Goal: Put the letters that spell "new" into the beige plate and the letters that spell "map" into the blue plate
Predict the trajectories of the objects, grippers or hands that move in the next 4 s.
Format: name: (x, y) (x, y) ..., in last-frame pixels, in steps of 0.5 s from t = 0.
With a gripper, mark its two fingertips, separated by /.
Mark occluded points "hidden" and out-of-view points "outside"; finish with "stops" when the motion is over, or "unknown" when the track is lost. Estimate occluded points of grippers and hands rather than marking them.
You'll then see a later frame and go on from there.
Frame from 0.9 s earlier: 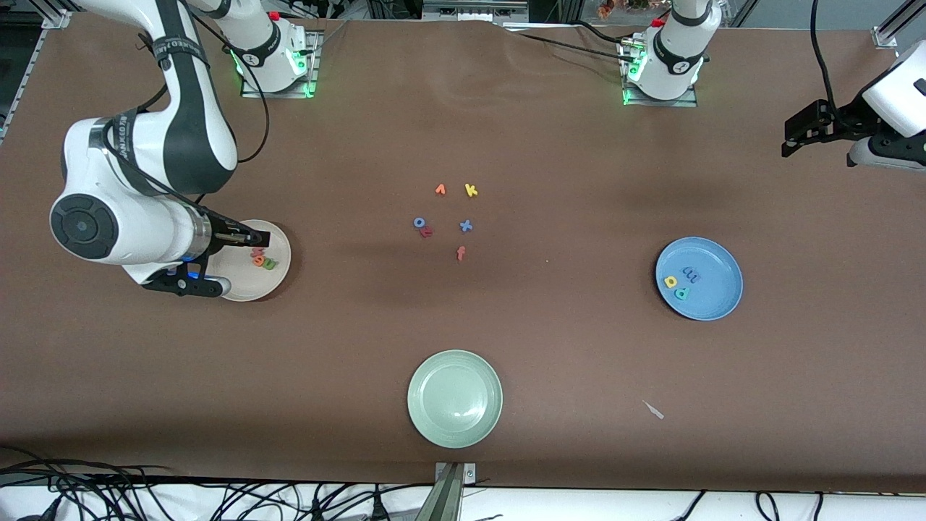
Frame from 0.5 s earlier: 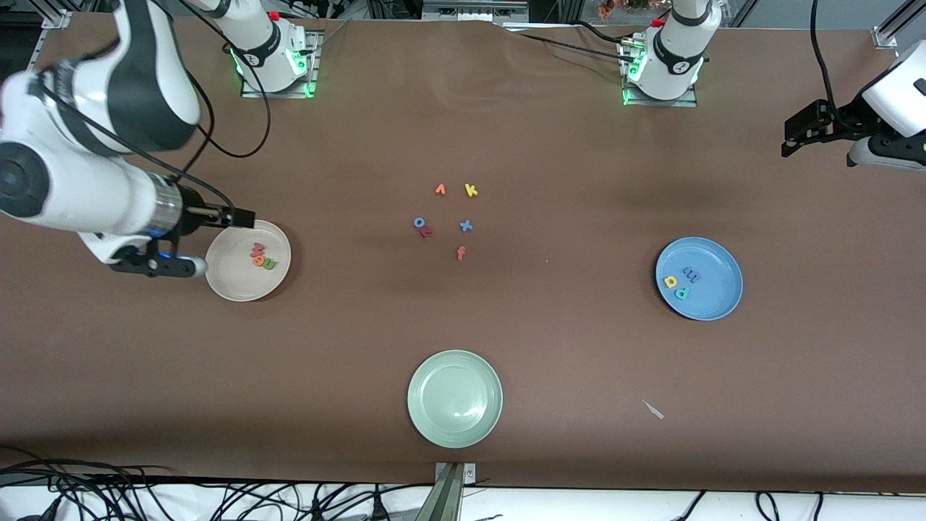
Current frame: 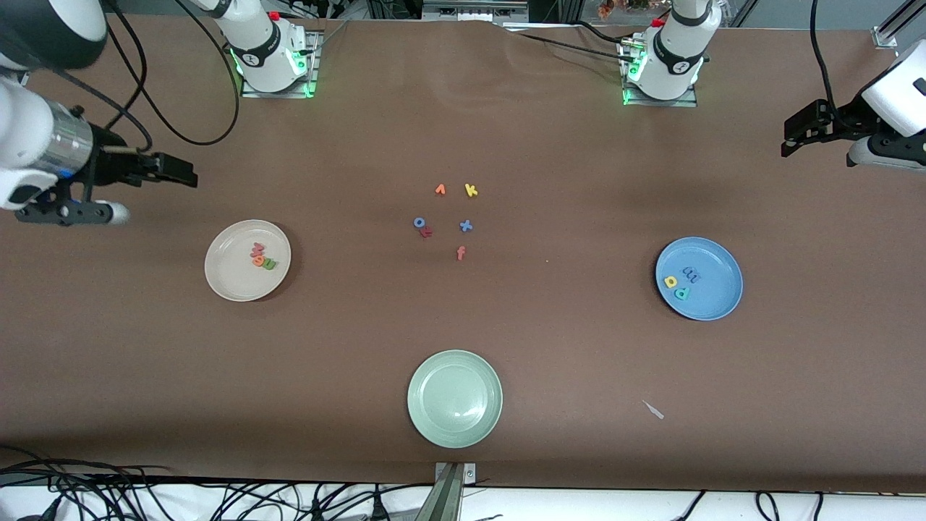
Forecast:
robot's right gripper: (143, 180)/(193, 180) (108, 172)/(165, 170) (92, 189)/(150, 187) (87, 197)/(144, 196) stops

